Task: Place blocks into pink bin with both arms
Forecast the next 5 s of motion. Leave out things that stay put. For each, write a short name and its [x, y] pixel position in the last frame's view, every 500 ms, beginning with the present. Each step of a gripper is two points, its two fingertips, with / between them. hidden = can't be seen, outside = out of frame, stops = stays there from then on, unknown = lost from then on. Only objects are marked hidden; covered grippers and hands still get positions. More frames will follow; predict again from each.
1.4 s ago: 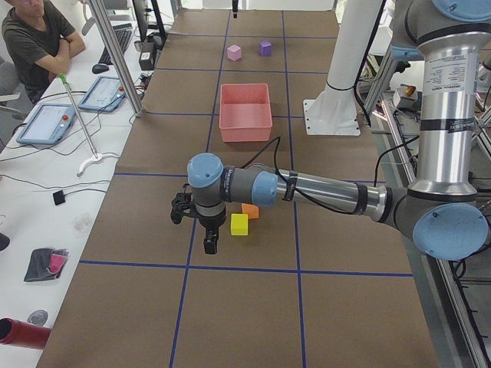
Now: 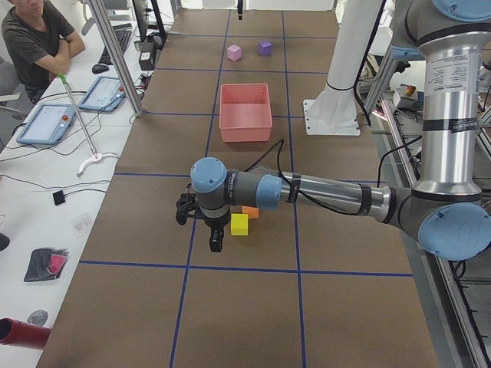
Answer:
yellow block: [239, 225] [239, 225] [239, 225] [239, 225] [239, 225] [239, 225] [239, 225] [239, 225] [239, 225] [240, 222] [240, 213]
purple block: [265, 48] [265, 48] [265, 48] [265, 48] [265, 48] [263, 48] [260, 49] [256, 57] [252, 64] [251, 72] [256, 83]
robot's left gripper: [219, 248]/[223, 222] [218, 246]/[222, 220] [218, 242]/[222, 217] [219, 240]/[223, 214] [219, 240]/[223, 215] [224, 237]/[227, 213] [233, 227]/[235, 206] [239, 233]/[240, 213] [237, 232]/[237, 212] [235, 232]/[235, 214] [236, 227]/[236, 216]
robot's right gripper: [241, 22]/[241, 16] [248, 33]/[246, 27] [262, 41]/[258, 36] [265, 45]/[260, 39] [267, 48]/[261, 43] [266, 49]/[262, 45] [257, 49]/[254, 46] [244, 54]/[243, 51] [246, 65]/[247, 61] [256, 76]/[256, 72] [261, 88]/[261, 83]

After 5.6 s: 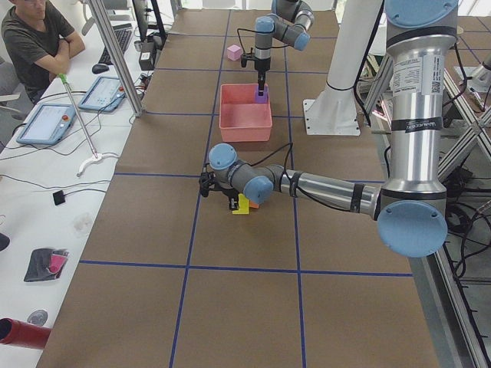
yellow block: [241, 204] [247, 163] [253, 122] [256, 113] [258, 113] [258, 115] [256, 118] [256, 118] [256, 118] hidden hidden
purple block: [262, 94] [261, 99] [261, 104] [261, 105] [261, 105] [261, 105] [261, 105] hidden hidden hidden [261, 105]
pink block: [234, 52] [234, 52] [234, 52] [234, 52] [234, 52] [234, 52] [234, 52] [230, 52] [227, 52] [231, 60] [239, 73]
robot's left gripper: [235, 204]/[235, 193] [225, 147]/[223, 137] [246, 115]/[243, 107] [257, 113]/[254, 106] [259, 114]/[257, 108] [254, 115]/[250, 103] [248, 114]/[244, 101] [240, 113]/[236, 100] [240, 142]/[242, 128] [244, 174]/[253, 159] [245, 189]/[255, 174]
robot's right gripper: [261, 97]/[261, 91] [255, 93]/[256, 85] [236, 63]/[238, 57] [231, 48]/[228, 41] [230, 46]/[229, 38] [232, 48]/[237, 40] [228, 52]/[236, 46] [229, 56]/[236, 51] [226, 55]/[232, 51] [223, 59]/[229, 55] [234, 76]/[239, 72]

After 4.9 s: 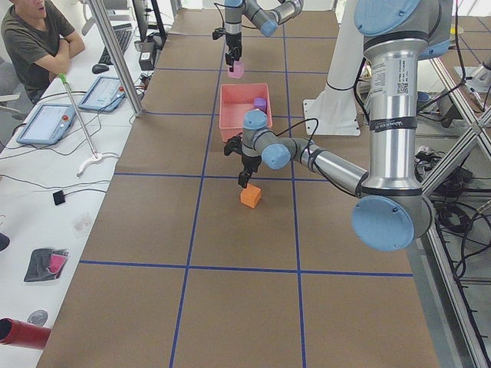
orange block: [251, 195] [251, 195] [251, 195] [251, 195] [251, 195] [249, 178] [245, 153] [242, 136] [240, 119] [240, 119] hidden
pink block: [236, 70] [246, 82] [250, 91] [250, 96] [247, 102] stops
robot's left gripper: [244, 187]/[254, 172] [246, 192]/[257, 177] [245, 196]/[256, 182] [244, 199]/[254, 185] [244, 201]/[253, 188] [245, 184]/[250, 173] [236, 135]/[238, 124] [235, 114]/[235, 104] [237, 122]/[237, 114] [237, 123]/[237, 109] [230, 127]/[231, 110]
robot's right gripper: [231, 71]/[236, 67] [243, 87]/[246, 82] [248, 96]/[251, 91] [247, 102]/[249, 96] [246, 100]/[250, 91] [239, 71]/[244, 64] [237, 56]/[241, 49] [236, 54]/[240, 46] [236, 55]/[239, 47] [236, 56]/[239, 48] [232, 51]/[236, 43]

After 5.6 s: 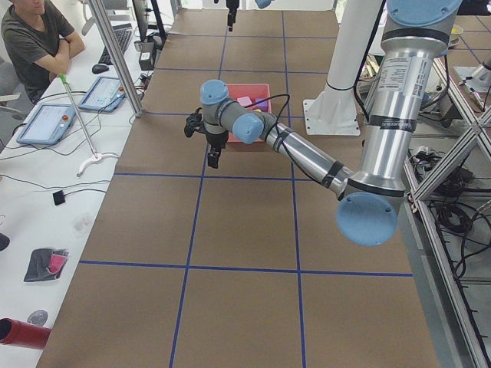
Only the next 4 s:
robot's left gripper: [212, 178]/[221, 159] [194, 238]/[208, 216] [190, 241]/[202, 217] [191, 241]/[202, 217] [190, 238]/[202, 214] stops
robot's right gripper: [231, 28]/[234, 20] [234, 15]/[234, 9] stops

